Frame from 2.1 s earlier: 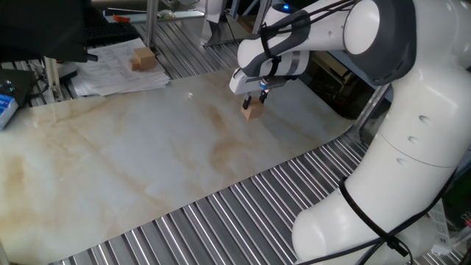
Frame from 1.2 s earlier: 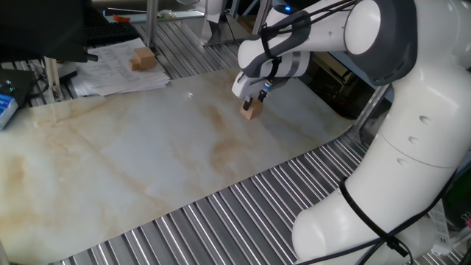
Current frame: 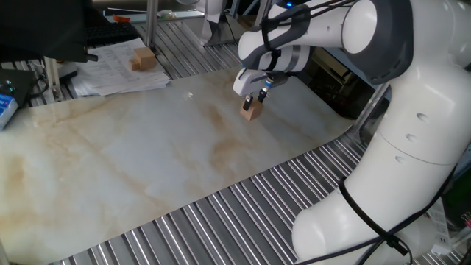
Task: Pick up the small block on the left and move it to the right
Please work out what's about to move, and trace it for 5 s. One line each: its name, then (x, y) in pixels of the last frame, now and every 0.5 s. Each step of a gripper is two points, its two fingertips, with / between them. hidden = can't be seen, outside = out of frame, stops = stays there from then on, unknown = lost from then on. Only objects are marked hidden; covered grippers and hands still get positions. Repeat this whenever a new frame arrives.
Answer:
small wooden cube: (252, 110) (251, 111) (246, 115) (238, 118) (229, 121) (224, 123) (217, 126) (213, 127) (208, 128) (199, 132) (194, 136)
gripper: (257, 105)/(247, 109) (257, 107)/(246, 110) (250, 112)/(240, 115) (243, 113)/(232, 116) (237, 117)/(225, 119) (230, 120)/(217, 123) (222, 123)/(209, 126) (219, 121)/(206, 124) (213, 124)/(199, 127) (206, 128)/(191, 130) (202, 131)/(187, 133)

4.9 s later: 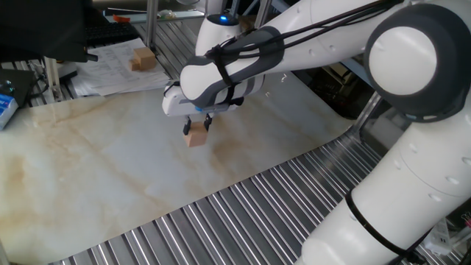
small wooden cube: (195, 135) (190, 140) (189, 144) (186, 146) (182, 148) (181, 143) (179, 140) (179, 142) (178, 144) stops
gripper: (203, 131)/(188, 133) (198, 135)/(182, 137) (197, 140)/(181, 142) (197, 141)/(181, 143) (190, 144)/(174, 146) (188, 142)/(172, 144) (187, 135)/(171, 138) (186, 134)/(170, 136) (185, 137)/(170, 140) (185, 141)/(170, 144) (185, 141)/(170, 144)

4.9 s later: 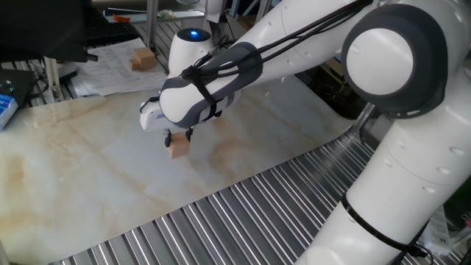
small wooden cube: (177, 146) (177, 146) (178, 150) (178, 151) (179, 152) (178, 153) (173, 154) (170, 156) (169, 156) stops
gripper: (185, 141)/(170, 144) (185, 142)/(170, 145) (185, 146)/(170, 150) (186, 146)/(171, 150) (186, 146)/(171, 151) (186, 147)/(171, 152) (181, 149)/(166, 153) (175, 151)/(161, 155) (175, 151)/(160, 155) (173, 153)/(159, 157) (172, 154)/(158, 158)

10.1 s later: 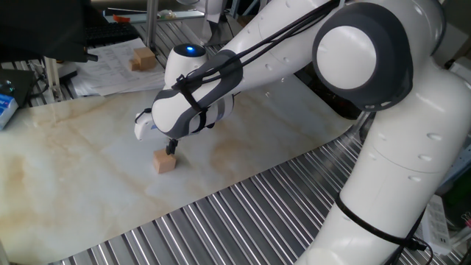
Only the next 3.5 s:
gripper: (181, 152)/(153, 158) (173, 152)/(165, 154) (180, 139)/(180, 139) (193, 125)/(193, 125) (196, 123)/(196, 123) stops

